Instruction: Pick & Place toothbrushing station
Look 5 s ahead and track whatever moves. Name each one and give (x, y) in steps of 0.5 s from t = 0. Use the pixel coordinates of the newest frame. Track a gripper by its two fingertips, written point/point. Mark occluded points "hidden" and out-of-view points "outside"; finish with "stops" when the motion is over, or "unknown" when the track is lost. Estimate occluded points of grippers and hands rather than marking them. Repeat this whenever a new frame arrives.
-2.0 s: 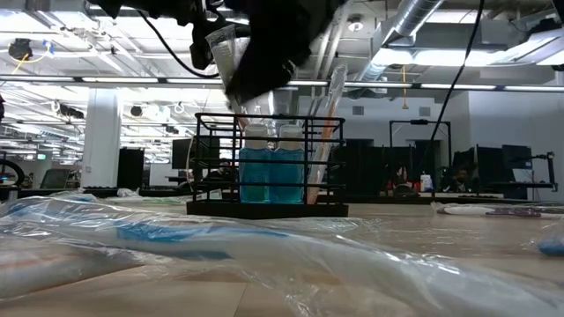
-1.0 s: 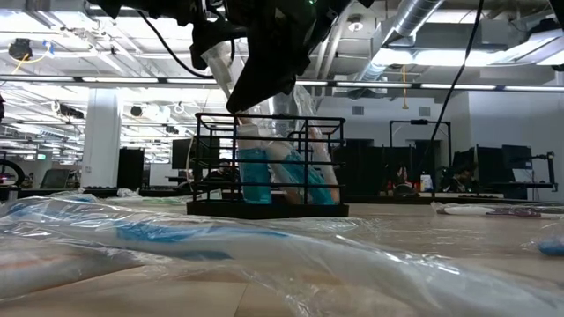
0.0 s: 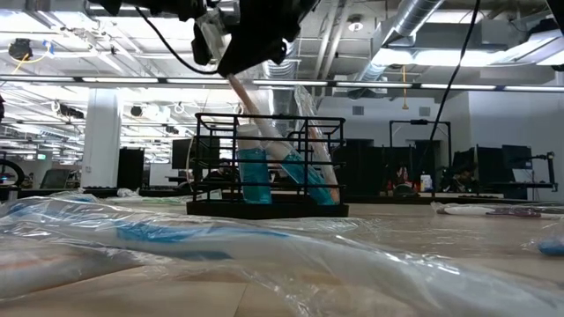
wrapped orange toothbrush: (247, 91) (257, 40) hidden hidden (323, 7) (326, 38) (325, 63) (320, 89) (319, 107) (315, 132) (315, 132)
wrapped orange toothbrush: (318, 144) (319, 144) (319, 144) (319, 144) (319, 144) (319, 144) (319, 144) (314, 148) (311, 146) (304, 144) (304, 144)
blue mouthwash bottle: (300, 173) (300, 173) (300, 173) (300, 173) (300, 173) (300, 173) (300, 173) (299, 173) (296, 180) (282, 195) (282, 195)
robot's left gripper: (259, 26)/outside (256, 50)/(259, 33) (256, 46)/(258, 32) (256, 44)/(258, 30) (251, 13)/(249, 4) (255, 21)/(255, 21) stops
robot's right gripper: (222, 74)/(222, 74) (232, 9)/(233, 10) outside outside outside (313, 14)/(314, 15) (315, 38)/(315, 38) (301, 67)/(301, 68) (302, 85)/(302, 85) (293, 107)/(294, 108) (293, 107)/(296, 110)

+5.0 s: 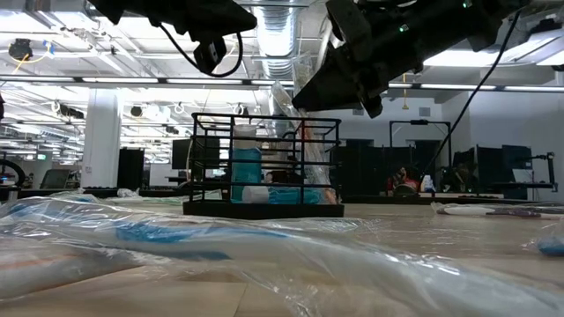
wrapped green toothbrush: (160, 202) (160, 202) (160, 202) (160, 202) (160, 202) (160, 202) (160, 202) (160, 202) (160, 202) (160, 200) (161, 186)
robot's left gripper: (255, 23)/(255, 22) (257, 34)/(256, 21) (259, 40)/(259, 27) (247, 72)/(249, 62) (193, 141)/(194, 139) (188, 166)/(188, 164) (200, 186)/(199, 186) (184, 203)/(182, 205) (184, 207)/(182, 208) (185, 207)/(185, 207) (192, 187)/(192, 187)
robot's right gripper: (293, 107)/(296, 110) (297, 71)/(307, 90) (328, 39)/(335, 60) (334, 19)/(341, 45) (318, 3)/(327, 28) (317, 9)/(326, 31) stops

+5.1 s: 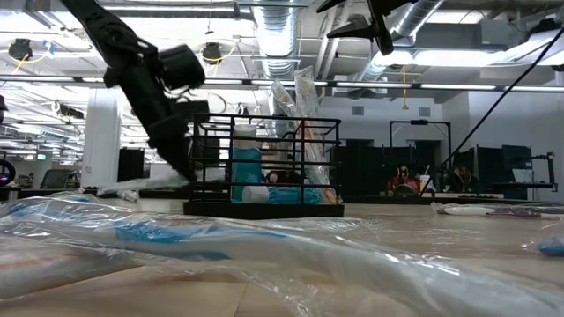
wrapped green toothbrush: (161, 182) (173, 144) (194, 108) (209, 68) (219, 18) (226, 9) (227, 8) (227, 8) (227, 9) (230, 12) (230, 13)
robot's left gripper: (196, 178)/(196, 178) (209, 133)/(209, 133) (223, 91)/(223, 91) (234, 48)/(234, 48) outside outside outside outside outside stops
robot's right gripper: (317, 12)/(326, 34) (317, 11)/(326, 33) (315, 1)/(322, 24) (315, 3)/(323, 26) outside/(306, 8) outside/(260, 10) outside/(242, 11) outside/(243, 12) outside/(240, 10) (232, 1)/(242, 16) (232, 3)/(239, 15)

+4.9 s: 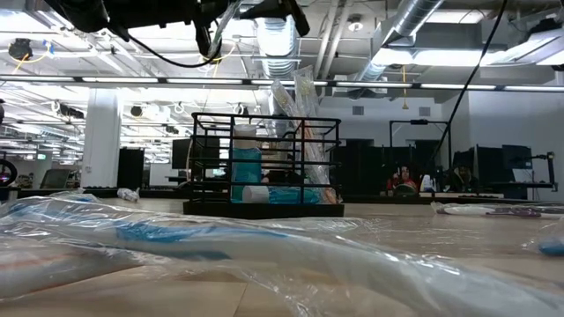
wrapped green toothbrush: (230, 13) (231, 14) (234, 18) (235, 16) (237, 7) (248, 2) (296, 2) (303, 22) (321, 69) (321, 88) (322, 104)
robot's left gripper: outside outside outside (241, 14)/outside (231, 29)/outside (228, 28)/(227, 9) (231, 9)/(231, 9) (228, 0)/outside stops
robot's right gripper: (232, 2)/(241, 18) (233, 5)/(234, 7) (234, 9)/(235, 11) (235, 9)/(236, 10) outside outside outside outside (311, 37)/(312, 38) (309, 55)/(310, 56) (308, 82)/(309, 84)

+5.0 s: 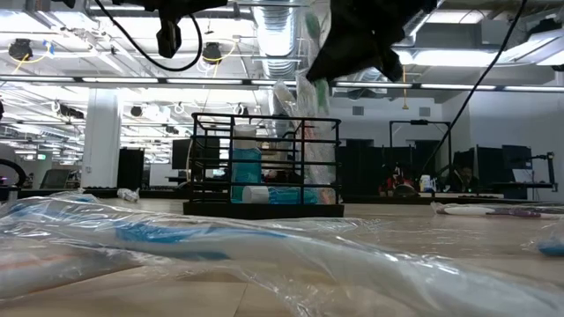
wrapped green toothbrush: (322, 104) (324, 116) (324, 120) (323, 123) stops
robot's right gripper: (308, 82)/(309, 84) (309, 96)/(310, 97) (314, 104)/(315, 106) (310, 113)/(312, 115) (308, 112)/(320, 122) (312, 93)/(333, 117) (319, 66)/(338, 96) (375, 64)/(387, 86) (451, 95)/(454, 103) (483, 147)/(488, 150) (502, 178)/(506, 178)

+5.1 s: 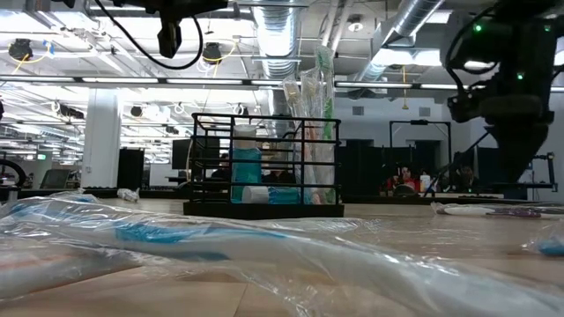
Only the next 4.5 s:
wrapped purple toothbrush: (501, 210) (501, 210) (501, 210) (501, 210) (503, 210) (476, 171) (427, 44) hidden hidden hidden
robot's left gripper: (227, 2)/(227, 2) (227, 3)/(227, 3) (227, 2)/(227, 2) (227, 2)/(227, 2) (227, 2)/(227, 2) (227, 3)/(227, 3) outside outside outside outside
robot's right gripper: (506, 183)/(510, 183) (525, 186)/(532, 189) (538, 204)/(546, 203) outside (562, 226)/outside (527, 188)/(527, 188) (411, 49)/(411, 49) outside outside outside

